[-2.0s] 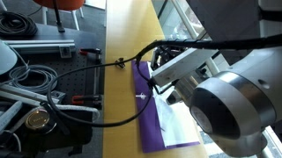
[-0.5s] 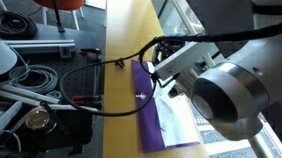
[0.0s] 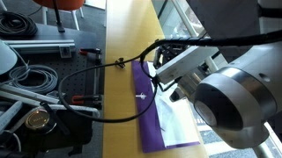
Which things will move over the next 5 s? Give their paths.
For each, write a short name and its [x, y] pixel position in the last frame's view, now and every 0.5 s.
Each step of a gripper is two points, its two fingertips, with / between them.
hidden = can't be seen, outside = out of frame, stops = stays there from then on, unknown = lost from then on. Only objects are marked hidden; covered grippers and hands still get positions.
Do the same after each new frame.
gripper: [155, 43]/[156, 43] [155, 45]/[156, 45] [156, 47]/[156, 47] [154, 41]/[154, 40] [154, 39]/[154, 39] [155, 42]/[155, 42] [153, 37]/[153, 36] [153, 37]/[153, 36] [153, 37]/[153, 37] [152, 34]/[152, 33] [149, 35]/[149, 35]

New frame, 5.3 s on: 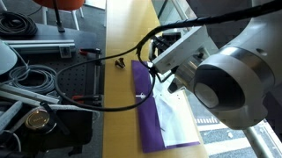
gripper: [149, 37]/[149, 37] [150, 39]/[150, 39] [150, 40]/[150, 40] [151, 40]/[151, 40] [149, 41]/[150, 41] [150, 42]/[150, 42] [149, 47]/[154, 43] [147, 53]/[162, 40] [147, 56]/[163, 41] [160, 57]/[174, 40] [156, 63]/[167, 45]

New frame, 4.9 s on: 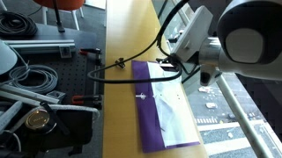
gripper: [157, 60]/[168, 42] [157, 63]/[165, 45] [144, 56]/[151, 39] [137, 60]/[143, 44] [142, 64]/[147, 47] [146, 63]/[149, 47] [150, 62]/[152, 45] [156, 63]/[157, 46] [157, 64]/[157, 47] [155, 64]/[155, 46] [154, 63]/[154, 46]

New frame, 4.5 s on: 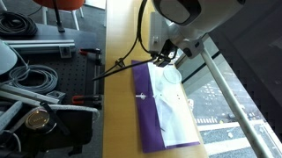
gripper: [155, 64]/[155, 47] [154, 62]/[154, 45] [155, 65]/[155, 48] [160, 66]/[159, 49] [161, 65]/[160, 48] [161, 62]/[159, 45] [164, 66]/[162, 48] [166, 67]/[164, 49] [164, 65]/[162, 47] [163, 62]/[161, 45] [164, 67]/[161, 50]

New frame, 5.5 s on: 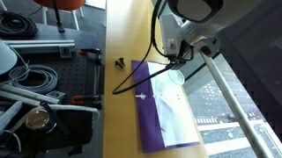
gripper: [167, 67]/[164, 50] [166, 63]/[163, 46] [165, 62]/[162, 45] [166, 63]/[162, 46] [167, 64]/[163, 47] [168, 65]/[164, 48] [171, 65]/[166, 48] [179, 66]/[174, 48] [191, 70]/[185, 51] [192, 70]/[186, 51] [185, 63]/[179, 45]

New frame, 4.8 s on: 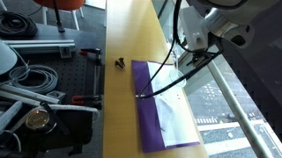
gripper: [188, 65]/[182, 47] [180, 62]/[175, 45] [178, 63]/[173, 46] [179, 65]/[174, 47] [181, 67]/[176, 49] [185, 68]/[179, 50] [189, 68]/[183, 50] [186, 66]/[180, 48] [182, 66]/[177, 49] [182, 67]/[177, 50] [184, 71]/[179, 52]

